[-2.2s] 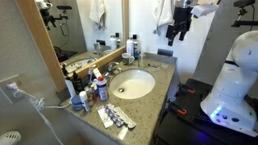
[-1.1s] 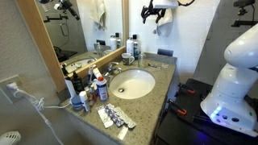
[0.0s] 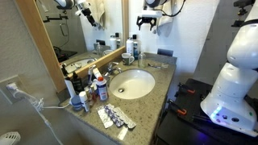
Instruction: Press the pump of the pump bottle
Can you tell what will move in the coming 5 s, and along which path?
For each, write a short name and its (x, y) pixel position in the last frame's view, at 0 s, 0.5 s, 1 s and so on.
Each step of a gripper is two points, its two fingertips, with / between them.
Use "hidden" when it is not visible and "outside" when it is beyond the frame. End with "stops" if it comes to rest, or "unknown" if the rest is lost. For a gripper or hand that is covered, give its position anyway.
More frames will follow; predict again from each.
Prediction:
gripper: (150, 30)/(140, 30) (147, 38)/(141, 37) (144, 41)/(144, 41) (143, 44)/(143, 44) (142, 47)/(142, 47) (143, 48)/(142, 48) stops

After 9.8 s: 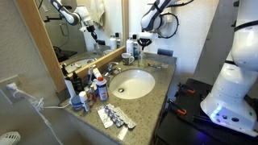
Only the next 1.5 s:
gripper: (143, 50)/(142, 50) (142, 42)/(142, 42) (137, 26)/(137, 26) (134, 14)/(134, 14)

